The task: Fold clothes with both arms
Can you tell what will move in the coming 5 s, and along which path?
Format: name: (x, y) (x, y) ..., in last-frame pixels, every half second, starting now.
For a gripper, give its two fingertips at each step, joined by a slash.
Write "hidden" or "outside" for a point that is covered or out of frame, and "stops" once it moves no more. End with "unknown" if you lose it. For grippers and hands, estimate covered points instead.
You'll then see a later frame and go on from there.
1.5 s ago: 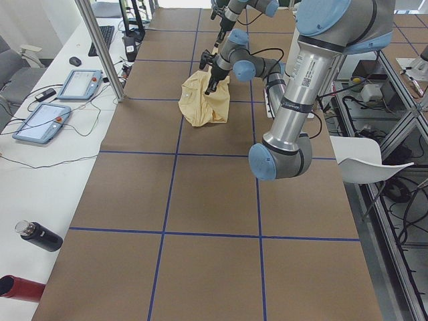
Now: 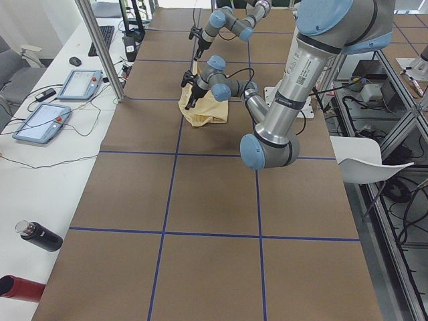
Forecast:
yellow T-shirt: (203, 98) (203, 99) (203, 99) (203, 99) (203, 99) (203, 99) (203, 99) (199, 103) (189, 111) (180, 119) (178, 120)
robot's left gripper: (187, 109)/(187, 109) (185, 105)/(185, 104) (188, 105)/(192, 95) (205, 116)/(209, 104) (220, 119)/(222, 110) (221, 120)/(223, 112) (221, 121)/(222, 116) (217, 120)/(217, 120) (184, 132)/(185, 132) (146, 124)/(146, 124) (137, 124)/(143, 118)
robot's right gripper: (195, 60)/(195, 60) (193, 62)/(194, 60) (194, 59)/(196, 51) (195, 58)/(197, 49) (195, 58)/(197, 49) (195, 58)/(197, 49) (195, 58)/(197, 49) (195, 58)/(197, 50) (195, 59)/(197, 50) (196, 59)/(198, 51) (197, 64)/(199, 56)

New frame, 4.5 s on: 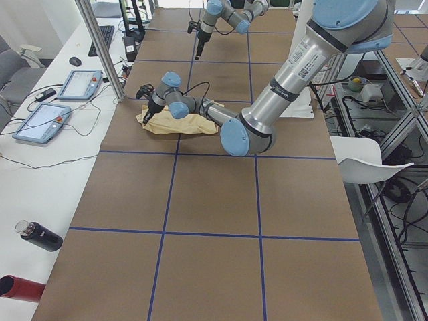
yellow T-shirt: (179, 120) (178, 120) (177, 121) (177, 121) (177, 121) (177, 121) (178, 119) (186, 113) (194, 107) (201, 102) (205, 100)
robot's left gripper: (145, 123)/(146, 123) (137, 124)/(144, 118) (144, 125)/(155, 114) (145, 125)/(156, 114) stops
robot's right gripper: (196, 59)/(198, 51) (197, 64)/(199, 56) (192, 84)/(197, 77) (190, 97)/(193, 93) (191, 100)/(193, 97) (194, 102)/(196, 99) (195, 101)/(196, 100) (196, 100)/(196, 99) (206, 86)/(206, 86) (219, 81)/(219, 81) (220, 82)/(220, 80)

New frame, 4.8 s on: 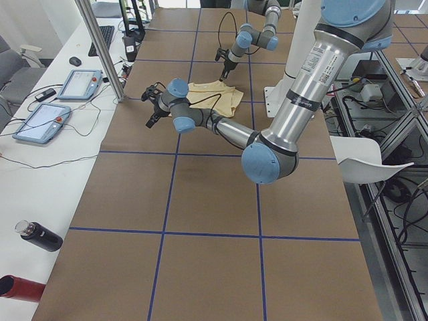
robot's left gripper: (149, 126)/(159, 115) (149, 126)/(159, 115) (149, 126)/(159, 115) (149, 127)/(159, 115) (149, 127)/(159, 115) (149, 127)/(159, 115) (150, 127)/(160, 115) (150, 127)/(160, 116) (151, 126)/(161, 114) (177, 114)/(185, 101) (214, 112)/(216, 98)
robot's right gripper: (220, 81)/(220, 81) (219, 84)/(220, 78) (226, 89)/(226, 78) (233, 91)/(231, 82) (233, 89)/(232, 84) (230, 85)/(230, 84) (231, 80)/(231, 80) (239, 83)/(239, 83) (234, 83)/(234, 77) (219, 73)/(219, 64) (216, 69)/(216, 60)

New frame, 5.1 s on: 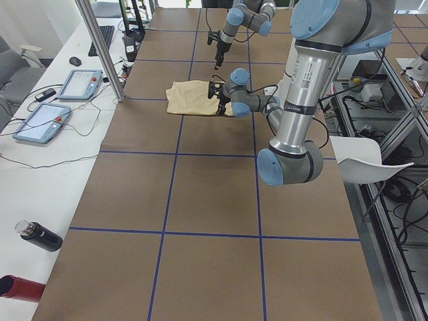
robot's left gripper: (217, 113)/(218, 99) (231, 116)/(230, 105) (235, 114)/(234, 106) (235, 115)/(234, 107) (235, 116)/(234, 108) (235, 117)/(234, 109) (235, 113)/(235, 112) (235, 106)/(235, 106) stops
robot's right gripper: (216, 69)/(216, 60) (216, 69)/(216, 60) (216, 70)/(216, 60) (216, 70)/(216, 60) (216, 70)/(216, 60) (216, 70)/(216, 60) (216, 70)/(217, 60) (219, 72)/(220, 63) (225, 79)/(228, 70) (230, 86)/(233, 81) (233, 89)/(236, 84)

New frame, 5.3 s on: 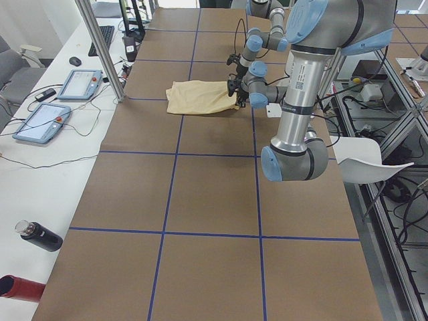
yellow T-shirt: (205, 97) (205, 97) (205, 97) (205, 97) (205, 97) (205, 97) (208, 95) (219, 93) (227, 91) (222, 92) (217, 93)
robot's left gripper: (236, 105)/(236, 105) (237, 105)/(236, 104) (237, 104)/(237, 104) (237, 104)/(237, 104) (237, 104)/(237, 104) (237, 104)/(237, 104) (237, 100)/(237, 99) (254, 90)/(254, 90) (256, 90)/(256, 90) (236, 93)/(236, 93) (218, 92)/(218, 92)
robot's right gripper: (233, 90)/(236, 85) (235, 91)/(239, 87) (236, 92)/(240, 87) (237, 92)/(240, 88) (238, 92)/(239, 90) (237, 90)/(238, 90) (238, 82)/(238, 81) (256, 69)/(256, 69) (252, 68)/(252, 67) (232, 73)/(232, 73) (221, 70)/(221, 70)

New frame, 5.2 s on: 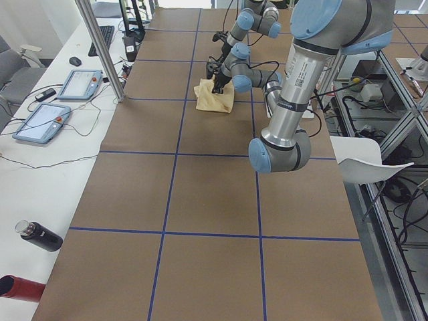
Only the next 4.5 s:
robot's left gripper: (213, 92)/(213, 92) (204, 97)/(204, 97) (200, 101)/(200, 101) (198, 102)/(198, 101) (194, 105)/(197, 95) (192, 109)/(198, 97) stops
robot's right gripper: (216, 71)/(216, 70) (209, 72)/(209, 72) (206, 74)/(206, 74) (205, 76)/(205, 76) (202, 78)/(207, 71) (210, 87)/(213, 79) (209, 91)/(211, 87) (191, 88)/(192, 85) (179, 86)/(181, 81) (183, 81)/(187, 72)

